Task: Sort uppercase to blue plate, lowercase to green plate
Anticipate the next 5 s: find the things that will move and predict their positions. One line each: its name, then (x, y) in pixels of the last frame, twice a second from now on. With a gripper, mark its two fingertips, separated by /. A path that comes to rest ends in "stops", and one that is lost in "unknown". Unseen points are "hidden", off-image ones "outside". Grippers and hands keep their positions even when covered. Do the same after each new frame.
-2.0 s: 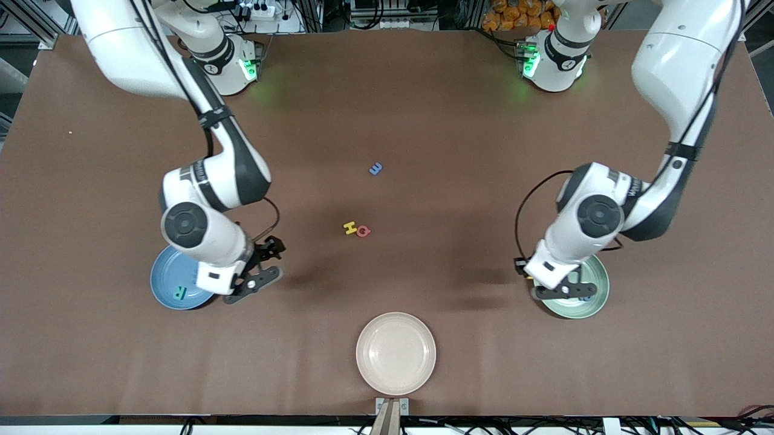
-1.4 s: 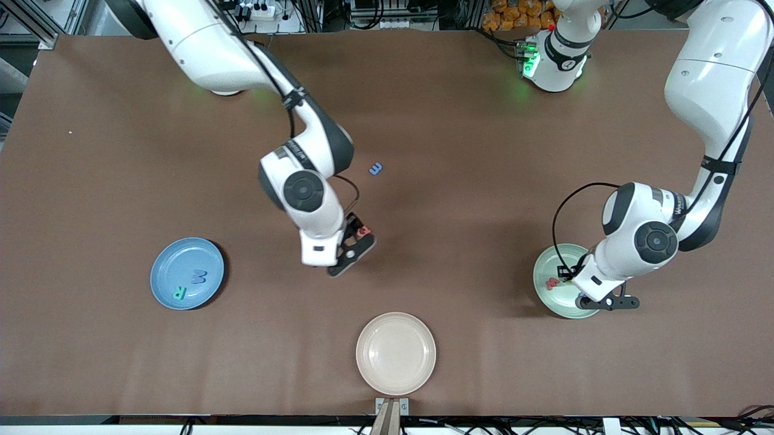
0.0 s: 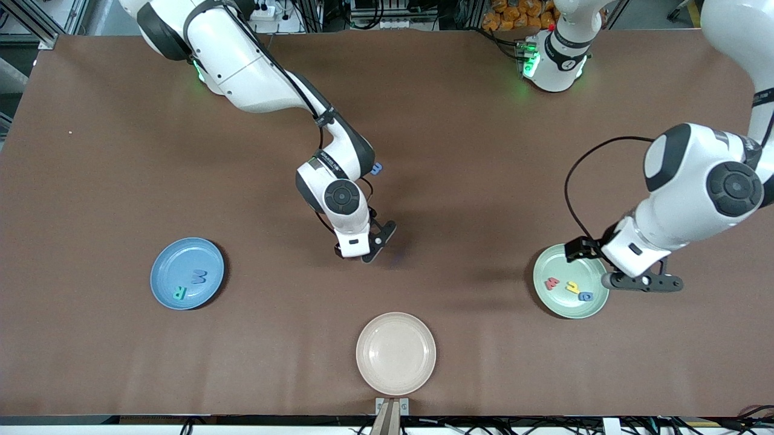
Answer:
robot's left gripper: (569, 259)/(609, 262) (509, 219)/(550, 220) (493, 207)/(533, 207) (493, 207)/(532, 207) (493, 207)/(533, 207) (493, 207)/(533, 207) (482, 201)/(522, 202) (435, 172)/(472, 181) (389, 160)/(421, 175) (366, 163)/(393, 177) (361, 168)/(387, 182)
robot's right gripper: (349, 249)/(367, 225) (355, 246)/(373, 221) (355, 243)/(372, 219) (350, 248)/(368, 224) (350, 248)/(367, 225) (356, 242)/(363, 233) (348, 251)/(355, 242) (282, 280)/(293, 272) (200, 294)/(212, 286) (156, 279)/(169, 271) (142, 281)/(172, 263)

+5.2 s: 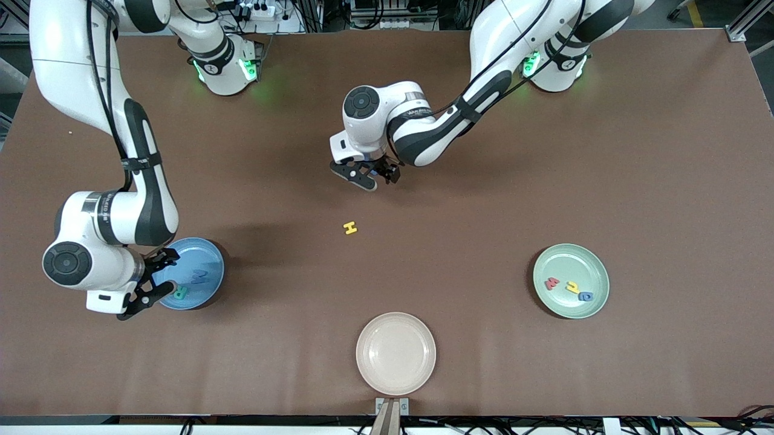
robot's left gripper: (361, 167)/(387, 180) (363, 163)/(388, 175) (367, 163)/(390, 174) (368, 164)/(389, 174) (369, 164)/(389, 174) (369, 163)/(389, 173) (369, 162)/(388, 172) (371, 164)/(389, 172) (373, 167)/(386, 173) (377, 172)/(384, 176) (389, 189)/(398, 192)

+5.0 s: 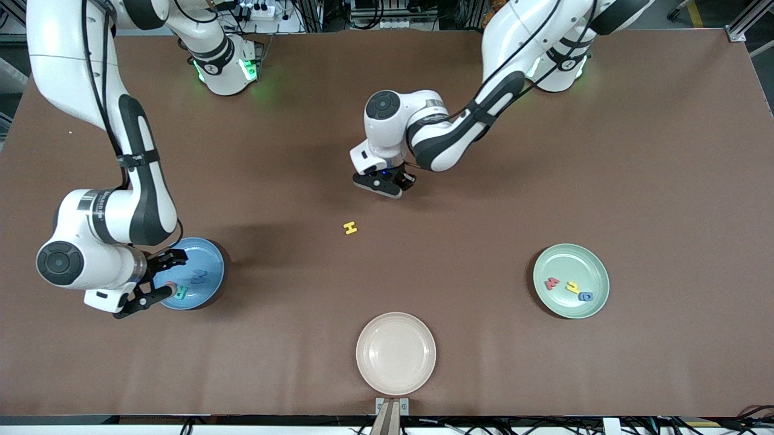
yellow letter H: (350, 227) (350, 227) (350, 227) (350, 227) (350, 227) hidden hidden hidden hidden (256, 272) (180, 268)
robot's left gripper: (388, 189)/(397, 191) (432, 227)/(443, 228) (517, 268)/(528, 266) (569, 278)/(580, 277) (579, 288)/(607, 287) (603, 274)/(647, 272) (616, 240)/(664, 237) (621, 226)/(671, 223) (626, 216)/(677, 212) (630, 197)/(683, 192) (657, 195)/(704, 188)
robot's right gripper: (150, 277)/(183, 262) (187, 277)/(220, 258) (248, 266)/(280, 249) (309, 246)/(339, 231) (334, 236)/(362, 223) (337, 230)/(365, 218) (339, 229)/(364, 219) (345, 229)/(356, 225) (332, 241)/(344, 237) (257, 272)/(269, 268) (175, 269)/(187, 265)

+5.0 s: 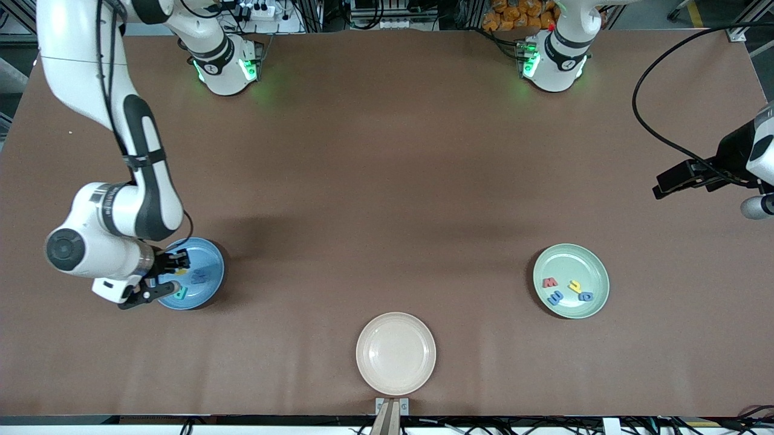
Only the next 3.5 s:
robot's left gripper: (657, 195)/(704, 188) (659, 184)/(706, 176) (674, 174)/(722, 165) (673, 173)/(721, 165) (671, 173)/(719, 165) (670, 173)/(718, 164) (674, 172)/(724, 164) (675, 170)/(727, 164)
robot's right gripper: (177, 270)/(188, 265) (157, 265)/(181, 255) (153, 261)/(184, 248) (147, 232)/(183, 222) (92, 225)/(137, 215) (34, 192)/(85, 187) (23, 165)/(75, 162) (21, 164)/(74, 162)

